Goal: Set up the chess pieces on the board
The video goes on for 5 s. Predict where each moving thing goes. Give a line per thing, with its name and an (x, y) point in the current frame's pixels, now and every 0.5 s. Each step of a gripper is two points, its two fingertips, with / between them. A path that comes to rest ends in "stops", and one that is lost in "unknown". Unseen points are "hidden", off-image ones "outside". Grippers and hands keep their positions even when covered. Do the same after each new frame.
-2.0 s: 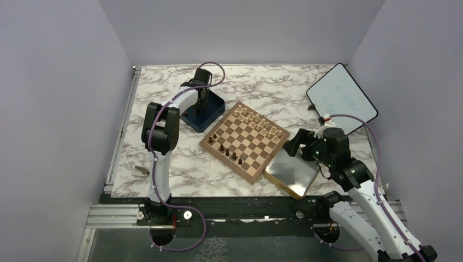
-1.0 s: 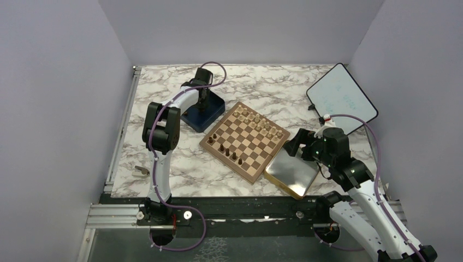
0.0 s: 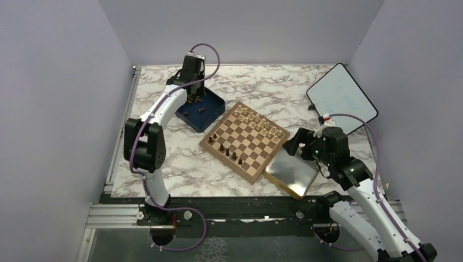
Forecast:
robot's left gripper: (198, 92)/(200, 92) (211, 111)/(212, 111) (224, 134)/(226, 135) (228, 139)/(229, 140) (230, 137)/(231, 139) (231, 140)/(232, 142) (231, 140)/(232, 142) (232, 141)/(233, 143) (232, 142)/(232, 143) (231, 140)/(233, 145) (228, 135)/(234, 150)
robot's right gripper: (284, 145)/(301, 148) (279, 143)/(285, 144) (265, 132)/(269, 133) (258, 124)/(261, 127) (244, 131)/(247, 133) (238, 134)/(241, 136) (234, 138)/(236, 139) (231, 139)/(234, 140) (230, 140)/(232, 141) (231, 141)/(232, 142) (236, 137)/(237, 137)

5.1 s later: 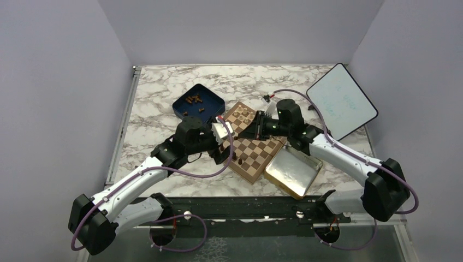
dark brown chess pawn: (237, 138) (250, 144) (258, 152) (258, 159) (257, 161) stops
robot's left gripper: (226, 132)/(235, 152) (215, 124)/(230, 138) (189, 122)/(207, 125) (182, 126)/(201, 129) (178, 125)/(198, 127) (178, 125)/(198, 127) (178, 125)/(198, 127) (178, 125)/(198, 127) (179, 126)/(199, 129) (184, 107)/(198, 109) (198, 104)/(205, 106)
robot's right gripper: (239, 136)/(240, 136) (254, 141)/(255, 141) (261, 150)/(262, 150) (258, 160)/(260, 160) (258, 162)/(259, 161) (257, 163)/(259, 163) (256, 163)/(257, 162) (254, 163)/(258, 162) (248, 156)/(259, 154) (251, 147)/(267, 144) (253, 146)/(270, 143)

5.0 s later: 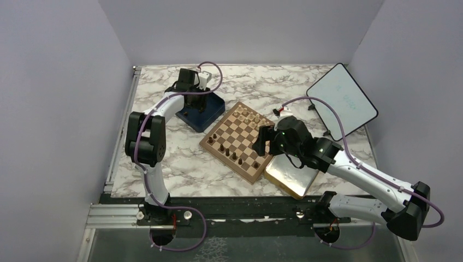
dark brown chess pawn: (202, 110) (202, 110) (202, 110) hidden hidden hidden hidden hidden hidden (224, 140) (227, 142)
robot's left gripper: (198, 104)/(205, 106) (199, 108)/(205, 111) (200, 110)/(205, 113) (201, 110)/(203, 112) (200, 108)/(202, 109) (198, 102)/(200, 102) (205, 100)/(207, 101) (221, 133)/(223, 135) (225, 139)/(226, 141) (226, 141)/(227, 143) (224, 139)/(228, 145)
robot's right gripper: (253, 146)/(270, 143) (255, 146)/(272, 143) (256, 144)/(273, 141) (257, 145)/(274, 142) (258, 146)/(274, 143) (257, 146)/(274, 144) (245, 140)/(256, 139) (235, 138)/(240, 139) (227, 138)/(231, 139) stops

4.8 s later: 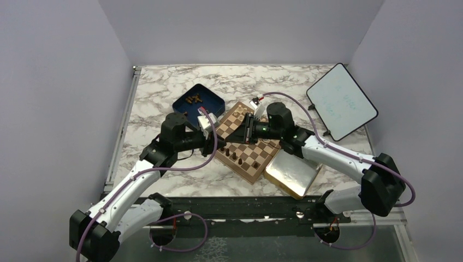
dark brown chess pawn: (224, 140) (232, 143) (252, 151) (252, 155) (251, 159) stops
robot's left gripper: (226, 141)/(227, 143) (220, 132)/(230, 150) (208, 125)/(223, 140) (176, 116)/(199, 124) (169, 116)/(193, 123) stops
robot's right gripper: (226, 139)/(227, 140) (235, 141)/(236, 141) (254, 147)/(256, 147) (254, 154)/(256, 154) (251, 155)/(253, 155) (250, 156)/(252, 156) (250, 158)/(252, 158) stops

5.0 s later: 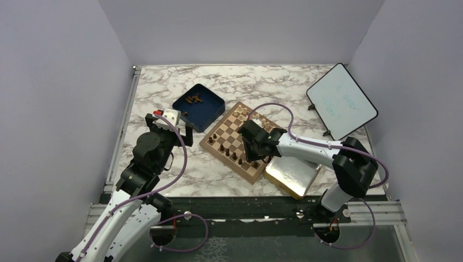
robot's left gripper: (169, 117)/(193, 123) (170, 118)/(194, 123) (182, 116)/(201, 120) (188, 101)/(197, 101) (194, 97)/(199, 98) (197, 94)/(201, 95) (198, 94)/(200, 94) (196, 93)/(199, 93) (197, 94)/(198, 95) (197, 93)/(198, 94) (195, 89)/(197, 89)
robot's right gripper: (247, 158)/(252, 158) (246, 157)/(254, 155) (248, 148)/(265, 145) (255, 148)/(271, 145) stops

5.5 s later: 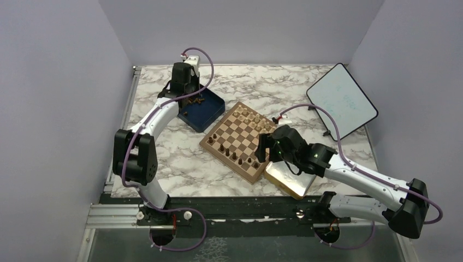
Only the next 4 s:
robot's left gripper: (198, 89)/(199, 89) (218, 113)/(219, 113) (221, 131)/(223, 132) (221, 136)/(222, 136) (221, 137)/(222, 137) (221, 138)/(222, 138) (220, 137)/(223, 138) (220, 135)/(224, 136) (222, 118)/(227, 120)

